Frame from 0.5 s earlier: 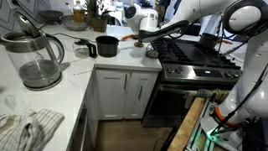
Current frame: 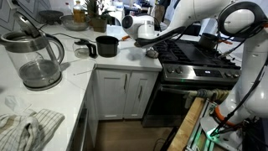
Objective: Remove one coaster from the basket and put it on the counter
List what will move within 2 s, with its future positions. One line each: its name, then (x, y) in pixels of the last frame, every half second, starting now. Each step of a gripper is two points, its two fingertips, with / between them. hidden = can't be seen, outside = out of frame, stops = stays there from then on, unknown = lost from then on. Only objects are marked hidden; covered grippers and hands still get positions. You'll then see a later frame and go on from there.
gripper: (141, 38)/(141, 40) (136, 43)/(136, 45) (136, 45)/(135, 48) (134, 39)/(131, 48) (138, 37)/(133, 46)

